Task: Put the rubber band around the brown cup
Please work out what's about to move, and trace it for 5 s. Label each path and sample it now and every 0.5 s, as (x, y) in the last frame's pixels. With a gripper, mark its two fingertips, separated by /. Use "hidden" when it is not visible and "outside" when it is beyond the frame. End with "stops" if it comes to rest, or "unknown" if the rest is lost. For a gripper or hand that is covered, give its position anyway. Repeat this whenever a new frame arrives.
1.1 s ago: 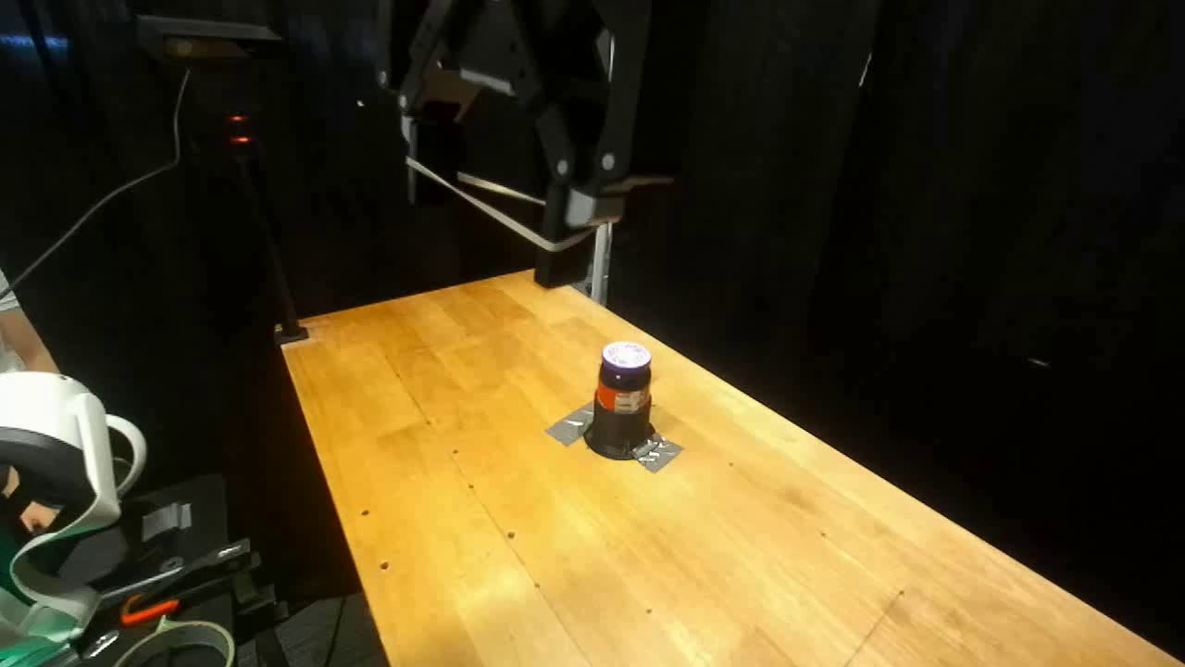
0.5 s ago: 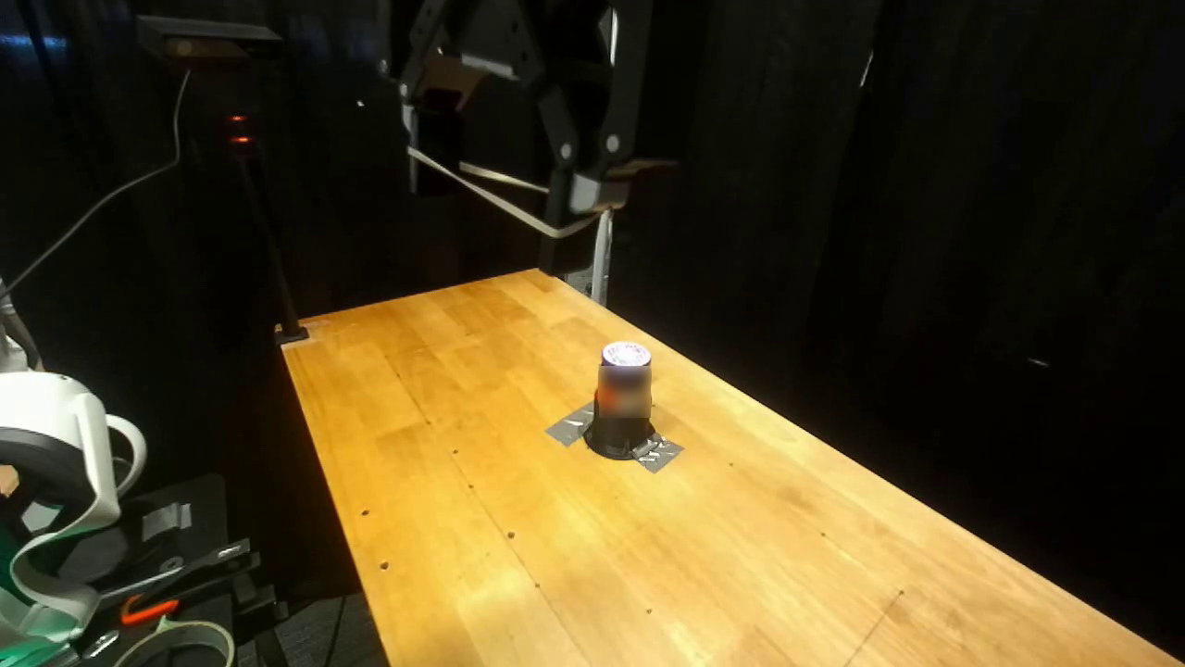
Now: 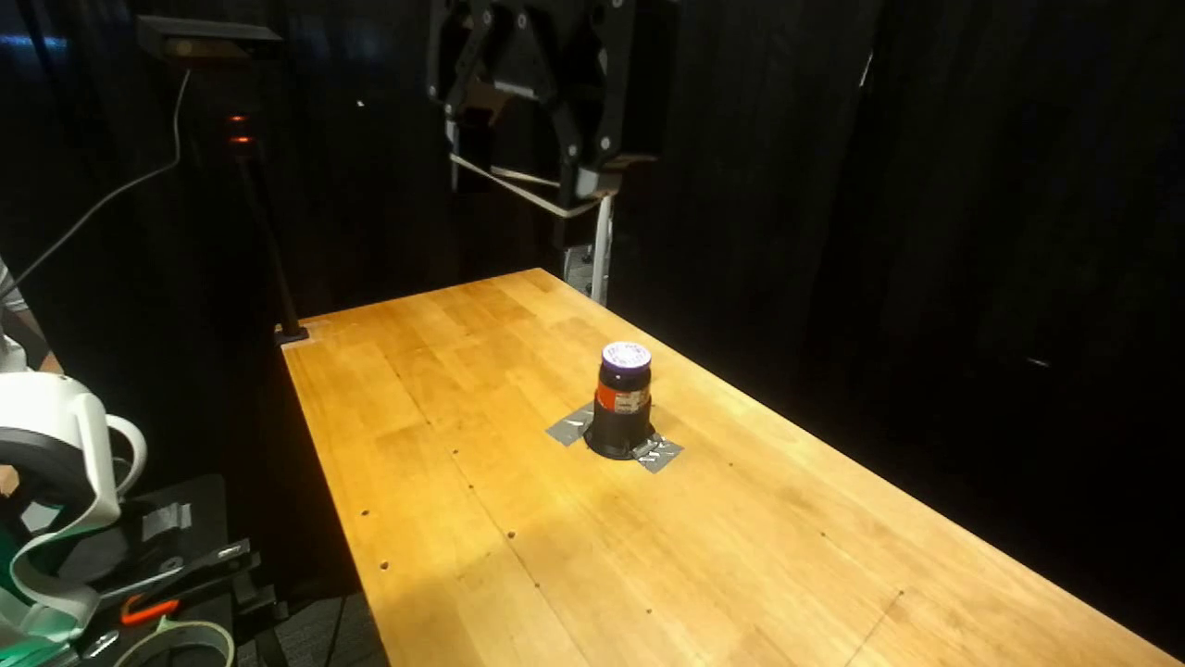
beige rubber band: (526, 185) (571, 237) (604, 287) (620, 309) (635, 331) (637, 349) (636, 358) (632, 363) (622, 372) (618, 388) (622, 391)
gripper: (572, 250)/(476, 201) (597, 275)/(540, 246) (634, 317)/(585, 288) (649, 339)/(603, 311) (659, 352)/(614, 325) (661, 370)/(616, 342) (661, 383)/(616, 354) (655, 391)/(609, 361) (641, 401)/(593, 369) (623, 417)/(590, 394) (620, 412)/(615, 409)

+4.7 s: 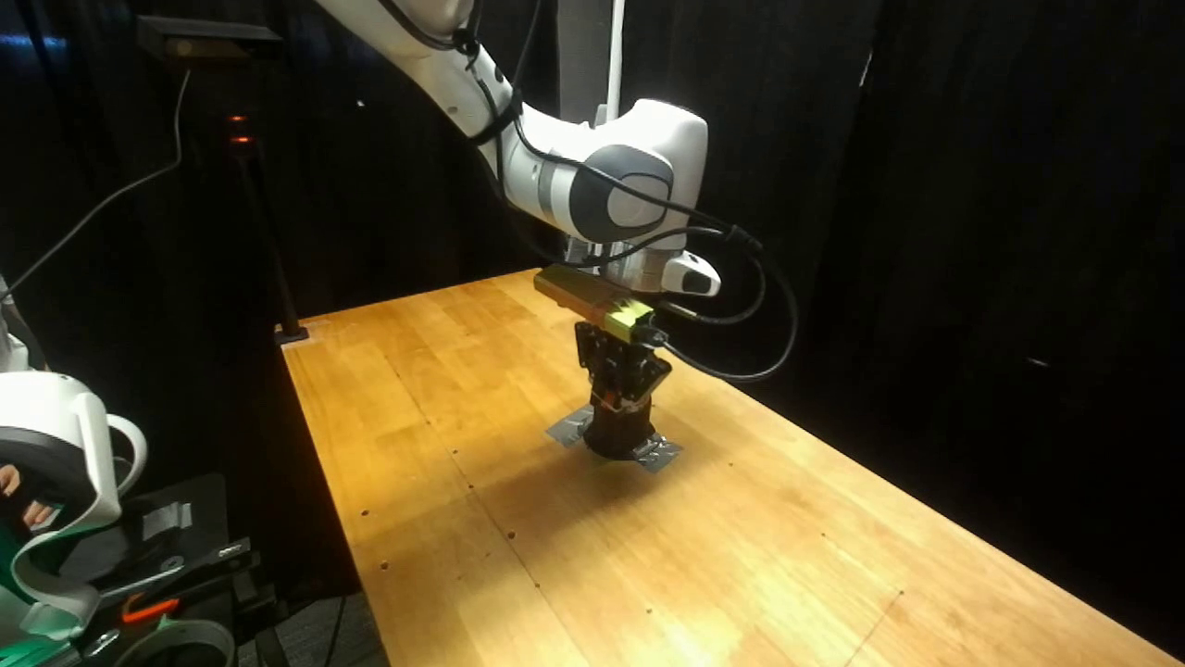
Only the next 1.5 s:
gripper: (618, 418)/(597, 404) (630, 402)/(627, 399) (619, 389)/(615, 386) (621, 376)/(616, 373)

